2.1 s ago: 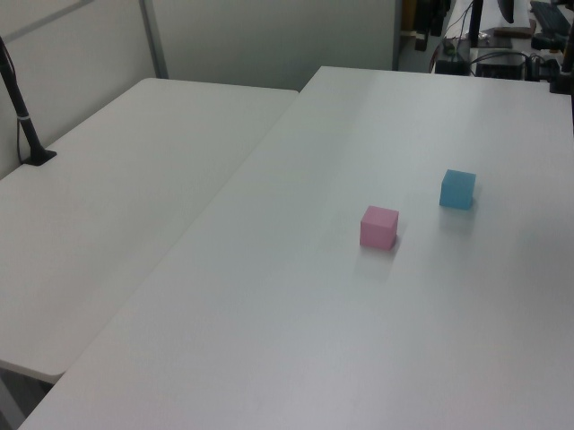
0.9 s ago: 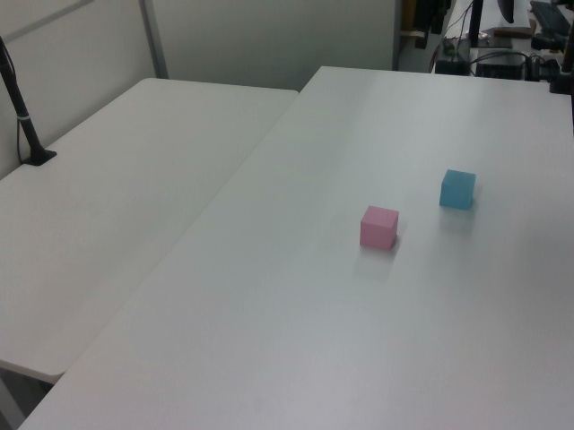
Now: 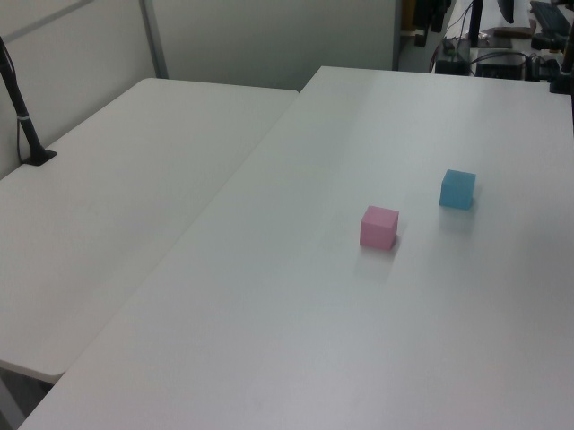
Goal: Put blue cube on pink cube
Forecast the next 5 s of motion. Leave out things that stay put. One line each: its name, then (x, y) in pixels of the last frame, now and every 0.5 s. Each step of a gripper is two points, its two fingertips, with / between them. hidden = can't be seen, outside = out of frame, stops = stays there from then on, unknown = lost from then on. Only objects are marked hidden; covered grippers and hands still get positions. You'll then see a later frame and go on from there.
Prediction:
gripper: (435, 33)/(420, 47) (435, 33)/(419, 47) (439, 32)/(426, 47) (441, 31)/(431, 47) (438, 40)/(428, 56) (442, 61)/(433, 78) (455, 64)/(446, 81) (473, 109)/(466, 127) (469, 146)/(462, 165) (466, 162)/(461, 183) (461, 175)/(458, 197)

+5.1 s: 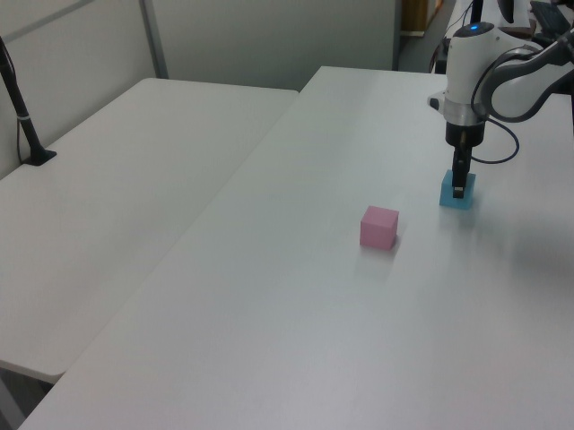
blue cube: (457, 189) (457, 184) (447, 154) (432, 105) (414, 104) (387, 140) (381, 175) (389, 197) (391, 202) stops
gripper: (462, 176)/(459, 198) (459, 179)/(457, 192) (456, 155)/(453, 167) (437, 93)/(433, 102) (424, 95)/(420, 104) (391, 133)/(384, 144) (386, 168)/(379, 180) (395, 188)/(389, 202) (396, 191)/(390, 206) (396, 190)/(388, 207) (396, 181)/(381, 204)

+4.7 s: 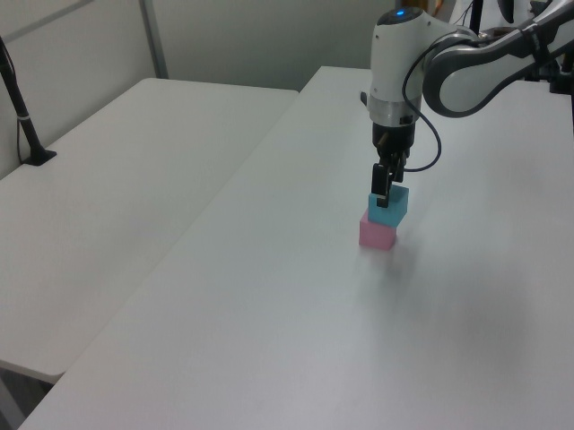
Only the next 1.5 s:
gripper: (397, 184)/(384, 207) (396, 158)/(379, 179) (432, 57)/(416, 75) (451, 22)/(436, 35)

